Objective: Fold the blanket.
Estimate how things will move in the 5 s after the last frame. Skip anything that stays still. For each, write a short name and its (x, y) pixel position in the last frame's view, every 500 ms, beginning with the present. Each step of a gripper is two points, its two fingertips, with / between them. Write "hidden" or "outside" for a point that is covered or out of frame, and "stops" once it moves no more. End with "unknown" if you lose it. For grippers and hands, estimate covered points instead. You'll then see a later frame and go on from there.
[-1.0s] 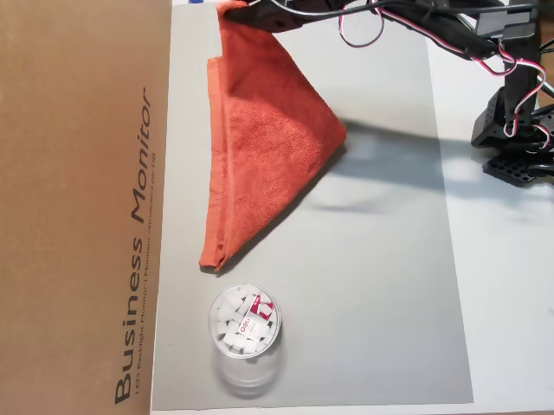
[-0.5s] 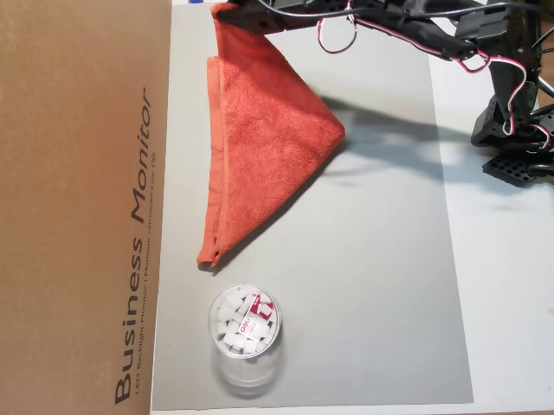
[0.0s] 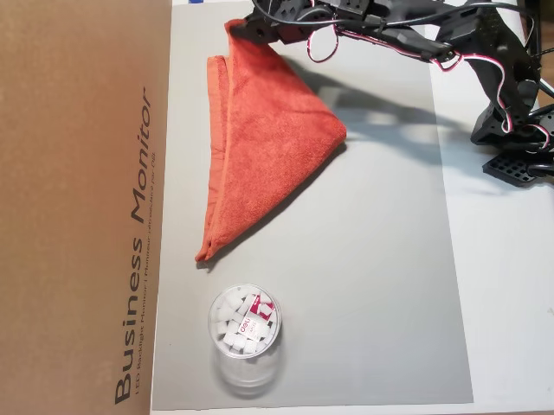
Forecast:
gripper: (230, 28)/(230, 28) (230, 43)/(230, 43) (232, 47)/(232, 47) (217, 19)/(232, 10) outside outside (230, 15)/(230, 15) (260, 33)/(260, 33) (301, 48)/(301, 48) (343, 72)/(343, 72) (374, 100)/(374, 100)

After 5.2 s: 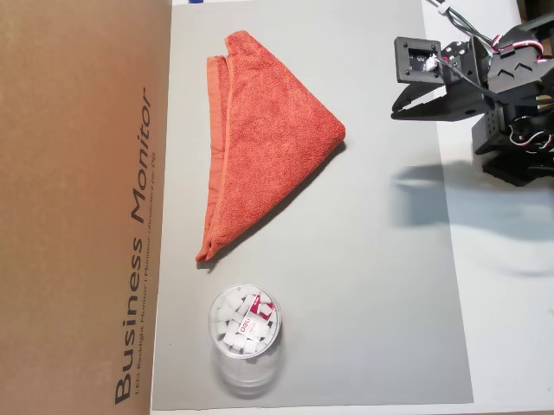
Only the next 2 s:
gripper: (390, 114)/(390, 113) (406, 133)/(406, 133) (411, 146)/(411, 146) (410, 153)/(410, 153) (410, 153)/(410, 153)

